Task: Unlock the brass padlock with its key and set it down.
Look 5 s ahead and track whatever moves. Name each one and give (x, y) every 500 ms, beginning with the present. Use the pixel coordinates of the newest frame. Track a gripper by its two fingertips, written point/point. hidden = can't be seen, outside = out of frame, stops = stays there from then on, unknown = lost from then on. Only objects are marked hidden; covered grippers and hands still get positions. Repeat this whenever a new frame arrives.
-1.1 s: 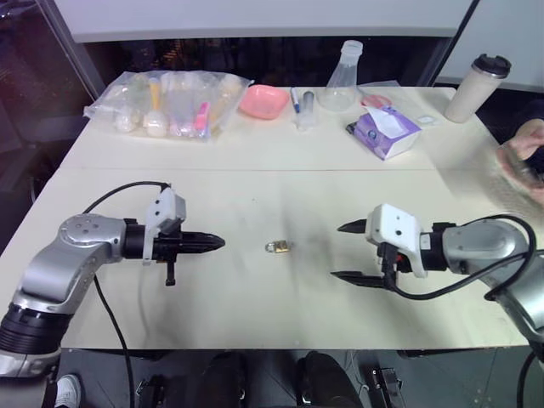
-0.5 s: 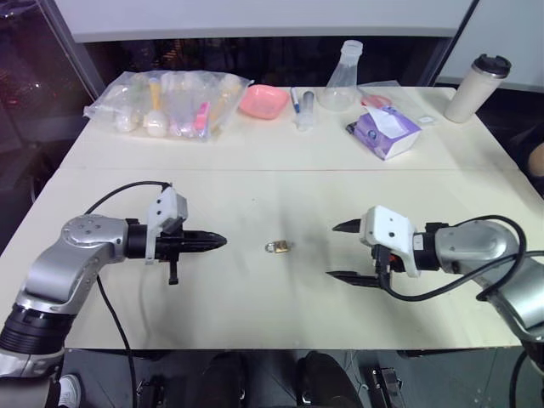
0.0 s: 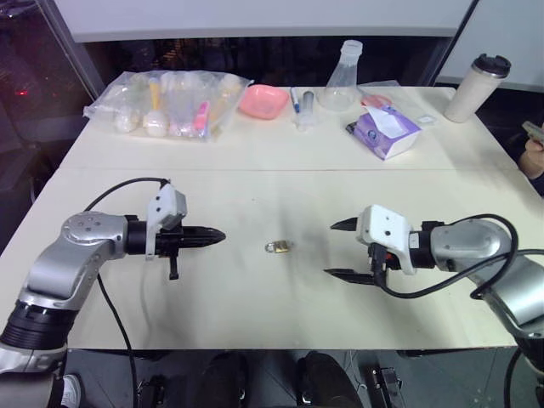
brass padlock: (278, 247) (278, 247) (278, 247) (279, 247) (275, 245) (250, 227) (254, 213) (255, 213) (256, 212) stops
small silver key: (291, 246) (291, 246) (291, 246) (292, 246) (288, 245) (264, 228) (268, 217) (269, 216) (270, 215) (271, 213) (274, 210)
left gripper: (225, 235)/(225, 237) (244, 229)/(245, 249) (265, 226)/(268, 261) (282, 232)/(285, 261) (283, 240)/(285, 251) (256, 223)/(258, 233) (261, 208)/(261, 221) (262, 208)/(262, 221) (262, 207)/(262, 220) stops
right gripper: (330, 227)/(323, 270) (329, 221)/(321, 264) (330, 218)/(321, 260) (337, 222)/(325, 262) (334, 219)/(322, 260) (310, 204)/(300, 247) (277, 187)/(274, 225) (268, 193)/(267, 220) (270, 199)/(270, 217) (272, 205)/(274, 214) (275, 193)/(278, 221)

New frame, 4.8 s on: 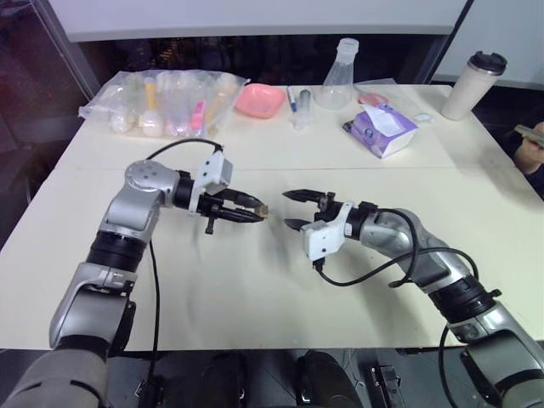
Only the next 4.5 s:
brass padlock: (258, 210) (259, 209) (259, 211) (259, 212) (259, 212) (261, 212) (262, 210) (265, 211) (279, 218) (286, 229)
small silver key: (273, 211) (274, 210) (274, 212) (274, 212) (273, 212) (275, 212) (276, 211) (279, 213) (292, 223) (298, 235)
left gripper: (264, 205)/(264, 219) (266, 203)/(266, 217) (265, 203)/(265, 219) (265, 199)/(265, 220) (263, 188)/(262, 219) (256, 201)/(256, 208) (255, 205)/(255, 208) (239, 212)/(239, 215) (225, 219)/(225, 221) (228, 219)/(228, 222)
right gripper: (282, 194)/(284, 221) (266, 195)/(270, 221) (260, 205)/(267, 216) (260, 205)/(267, 216) (260, 205)/(267, 216) (262, 205)/(269, 215) (264, 204)/(270, 215) (267, 206)/(273, 216) (284, 213)/(288, 226) (294, 210)/(300, 242)

